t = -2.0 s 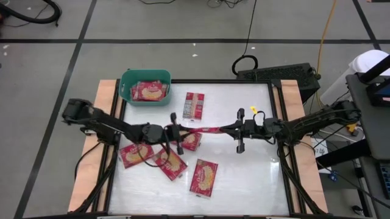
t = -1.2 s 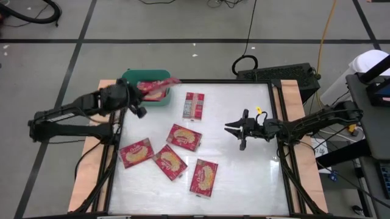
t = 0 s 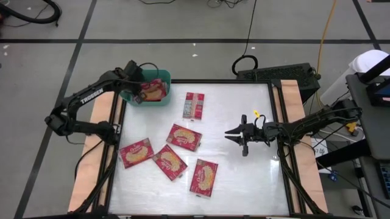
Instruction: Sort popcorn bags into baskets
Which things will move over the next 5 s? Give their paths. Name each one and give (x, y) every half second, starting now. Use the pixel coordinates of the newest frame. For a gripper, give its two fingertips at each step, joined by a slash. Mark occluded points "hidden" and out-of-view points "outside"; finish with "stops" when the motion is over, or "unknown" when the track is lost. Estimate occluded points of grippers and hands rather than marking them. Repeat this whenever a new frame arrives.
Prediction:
red popcorn bag: (185, 137) (185, 137) (185, 137) (185, 137) (185, 137) (185, 137) (185, 137) (186, 137) (196, 134) (198, 132) (200, 135)
robot's left gripper: (136, 88)/(138, 90) (129, 74)/(136, 80) (138, 76)/(143, 79) (165, 98)/(167, 101) (172, 125)/(173, 128) (165, 136)/(167, 144) (164, 135)/(167, 143) (171, 136)/(172, 141) (182, 132)/(182, 132) (193, 131)/(193, 131) (193, 135)/(193, 135)
robot's right gripper: (225, 136)/(225, 133) (225, 137)/(225, 133) (225, 137)/(225, 134) (225, 139)/(225, 136) (212, 147)/(212, 144) (205, 151)/(205, 148) (204, 151)/(205, 148) (204, 149)/(204, 146) (199, 143)/(200, 137) (194, 136)/(194, 124) (200, 137)/(198, 127)

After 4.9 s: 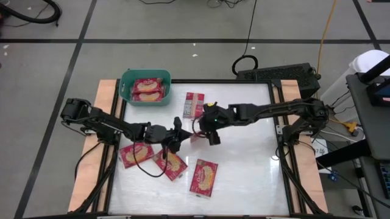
red popcorn bag: (199, 134) (200, 136) (202, 134) (198, 134) (197, 132) (202, 127) (202, 125) (202, 123) (177, 114) (156, 92) (152, 83)
robot's left gripper: (193, 135)/(193, 135) (193, 134)/(193, 134) (185, 117)/(187, 124) (180, 120)/(184, 127) (177, 122)/(179, 129) (183, 123)/(186, 133) (187, 119)/(189, 129) (189, 123)/(189, 123) (167, 113)/(167, 114) (146, 95)/(146, 96) (141, 87)/(142, 88)
robot's right gripper: (200, 134)/(198, 123) (203, 138)/(202, 133) (205, 135)/(205, 134) (201, 137)/(201, 137) (201, 133)/(201, 132) (206, 128)/(206, 127) (207, 126)/(207, 126) (206, 126)/(206, 125) (206, 123)/(208, 117) (206, 132)/(208, 124) (207, 139)/(208, 131)

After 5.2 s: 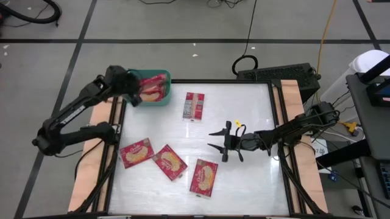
robot's left gripper: (140, 85)/(141, 86) (139, 86)/(140, 87) (137, 85)/(138, 86) (136, 77)/(141, 81) (142, 75)/(146, 79) (158, 92)/(158, 93) (170, 117)/(170, 117) (173, 135)/(173, 135) (175, 146)/(175, 147) stops
robot's right gripper: (207, 143)/(208, 134) (208, 143)/(209, 135) (208, 143)/(209, 135) (208, 145)/(209, 136) (208, 145)/(209, 136) (208, 145)/(209, 137) (211, 161)/(211, 152) (201, 172)/(201, 163) (191, 186)/(189, 177) (195, 175)/(192, 166) (205, 167)/(201, 159)

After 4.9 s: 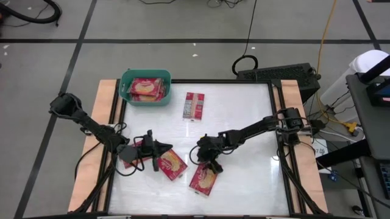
red popcorn bag: (204, 178) (219, 164) (219, 164) (219, 164) (215, 161) (207, 159) (202, 153) (197, 147) (194, 141) (185, 128) (169, 105)
robot's left gripper: (173, 146)/(173, 147) (173, 145)/(173, 145) (173, 143)/(174, 144) (174, 140)/(174, 140) (176, 132)/(176, 132) (187, 132)/(188, 134) (191, 134)/(194, 141) (189, 138)/(191, 144) (190, 142)/(191, 143) (183, 135)/(183, 137) (167, 111)/(167, 113)
robot's right gripper: (203, 168)/(199, 161) (220, 159)/(218, 151) (230, 156)/(228, 147) (228, 159)/(226, 151) (224, 151)/(224, 151) (217, 150)/(217, 150) (213, 149)/(213, 149) (209, 141)/(209, 141) (208, 136)/(208, 136) (209, 135)/(211, 129) (214, 135)/(216, 128)

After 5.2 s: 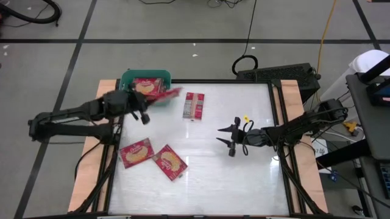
red popcorn bag: (162, 96) (148, 80) (148, 82) (150, 82) (154, 86) (153, 85) (152, 85) (150, 86) (145, 85) (142, 85) (142, 85)
robot's left gripper: (157, 98)/(158, 99) (143, 83)/(144, 84) (143, 82)/(144, 83) (140, 81)/(143, 82) (147, 79)/(150, 81) (154, 92)/(154, 92) (141, 83)/(141, 83) (157, 88)/(157, 88) (144, 84)/(144, 85) (159, 88)/(159, 88) (178, 113)/(179, 113)
robot's right gripper: (216, 138)/(217, 130) (217, 138)/(218, 131) (216, 140)/(217, 133) (217, 145)/(217, 138) (217, 146)/(217, 139) (216, 146)/(216, 138) (216, 145)/(216, 138) (216, 145)/(216, 138) (216, 145)/(216, 138) (215, 137)/(217, 130) (214, 130)/(215, 123)

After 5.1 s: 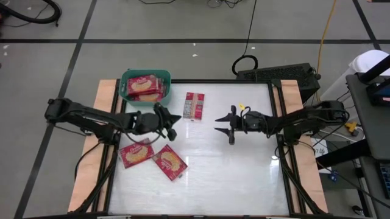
red popcorn bag: (194, 106) (194, 106) (194, 106) (194, 106) (194, 106) (195, 112) (196, 118) (197, 125) (197, 124) (194, 121) (190, 118)
robot's left gripper: (181, 116)/(181, 116) (184, 116)/(184, 117) (183, 120)/(184, 121) (183, 124)/(183, 124) (183, 126)/(183, 126) (183, 129)/(183, 130) (192, 132)/(194, 138) (189, 124)/(192, 132) (193, 126)/(194, 127) (193, 126)/(193, 127) (181, 117)/(181, 118)
robot's right gripper: (214, 128)/(215, 121) (207, 111)/(208, 104) (196, 111)/(198, 104) (196, 121)/(196, 114) (196, 121)/(197, 115) (195, 126)/(195, 126) (195, 136)/(195, 136) (197, 132)/(197, 132) (199, 128)/(199, 127) (213, 127)/(214, 120) (213, 128)/(214, 121)

